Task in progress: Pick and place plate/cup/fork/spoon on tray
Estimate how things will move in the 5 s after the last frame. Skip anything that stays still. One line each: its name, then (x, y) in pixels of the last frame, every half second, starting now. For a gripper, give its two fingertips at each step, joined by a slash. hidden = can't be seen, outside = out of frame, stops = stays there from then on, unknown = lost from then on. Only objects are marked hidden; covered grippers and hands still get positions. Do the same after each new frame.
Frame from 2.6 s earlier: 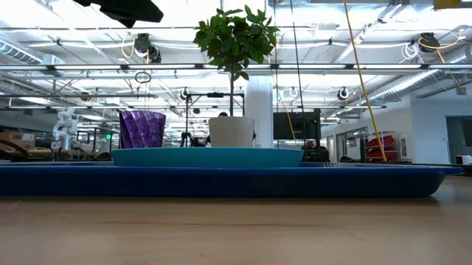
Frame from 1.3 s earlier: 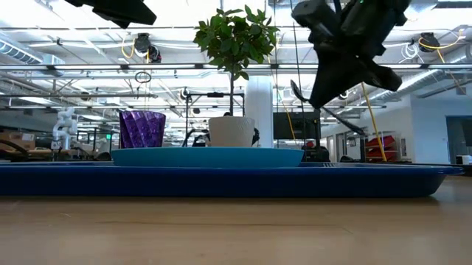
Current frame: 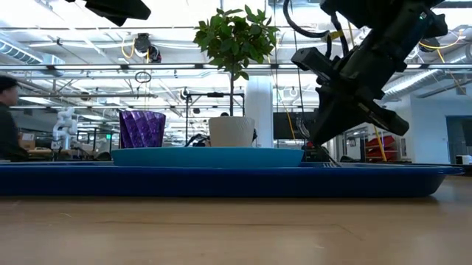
metal spoon: (316, 143) (316, 144) (316, 144) (316, 148) (316, 152) (316, 152) (314, 158) (310, 167) stops
robot's left gripper: (148, 14)/(144, 10) (148, 14)/(144, 10) (146, 13)/(141, 9) (146, 4)/outside (146, 5)/outside (146, 5)/outside (145, 7)/(140, 2) (143, 10)/(139, 5) (143, 10)/(138, 6) outside outside
robot's right gripper: (311, 142)/(311, 142) (311, 144)/(311, 144) (312, 144)/(312, 144) (319, 154)/(319, 154) (316, 154)/(316, 154) (316, 154)/(317, 155) (315, 154)/(318, 156) (312, 151)/(319, 157) (313, 152)/(318, 156) (316, 101)/(317, 106) (320, 100)/(322, 102)

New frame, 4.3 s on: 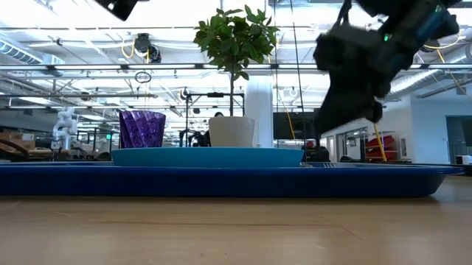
robot's right gripper: (314, 129)/(317, 134) (323, 98)/(324, 100) (317, 112)/(319, 113) (309, 119)/(310, 120) (314, 125)/(315, 125) (305, 142)/(306, 142) (306, 159)/(306, 158) (299, 152)/(300, 151) (298, 159)/(299, 157) (303, 164)/(304, 162) (300, 159)/(302, 157)

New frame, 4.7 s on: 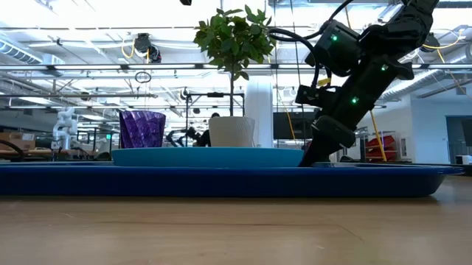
robot's right gripper: (303, 164)/(304, 162) (299, 155)/(300, 153) (300, 157)/(301, 155) (301, 158)/(302, 156) (301, 159)/(302, 157) (302, 159)/(303, 158) (304, 160)/(304, 159) (304, 161)/(305, 160) (304, 162)/(305, 161) (297, 155)/(298, 154) (298, 154)/(299, 153)

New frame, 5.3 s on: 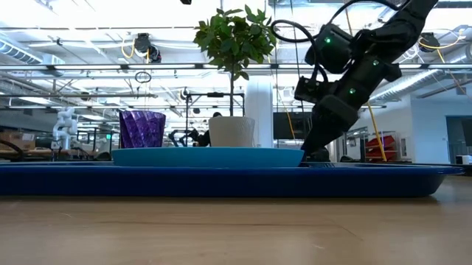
robot's right gripper: (299, 156)/(299, 156) (304, 156)/(303, 157) (300, 143)/(299, 143) (304, 165)/(303, 165) (302, 167)/(301, 167) (304, 168)/(304, 168) (304, 168)/(304, 168) (307, 169)/(307, 169) (312, 171)/(312, 171) (315, 176)/(315, 176) (306, 159)/(306, 159)

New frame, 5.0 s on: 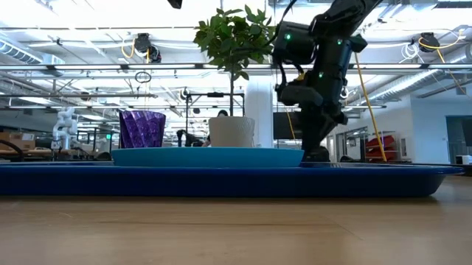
robot's right gripper: (306, 157)/(306, 157) (324, 149)/(324, 149) (326, 158)/(326, 158) (323, 155)/(323, 155) (333, 171)/(333, 171) (331, 170)/(330, 169) (339, 178)/(338, 178) (331, 176)/(330, 175) (325, 172)/(324, 172) (330, 176)/(330, 175) (327, 174)/(326, 173)

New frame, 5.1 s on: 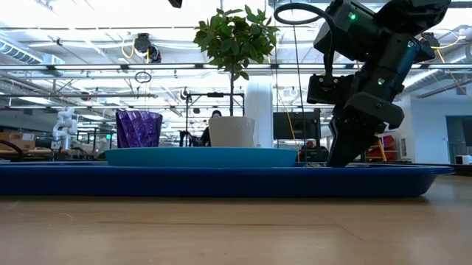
metal spoon: (313, 166) (312, 166) (312, 166) (310, 166) (305, 166) stops
dark blue tray: (220, 180) (220, 180) (219, 180) (216, 180) (212, 180) stops
turquoise plate: (201, 158) (201, 158) (201, 158) (197, 158) (192, 158) stops
robot's left gripper: outside outside outside outside outside outside outside outside outside (176, 15)/(174, 12) (174, 18)/(172, 16)
robot's right gripper: (327, 174)/(326, 173) (326, 173)/(326, 173) (326, 173)/(326, 173) (324, 180)/(323, 179) (319, 178)/(319, 178) (318, 177)/(318, 177) (310, 173)/(309, 172) (296, 135)/(296, 135) (314, 138)/(315, 137) (298, 134)/(298, 135) (307, 143)/(307, 143)

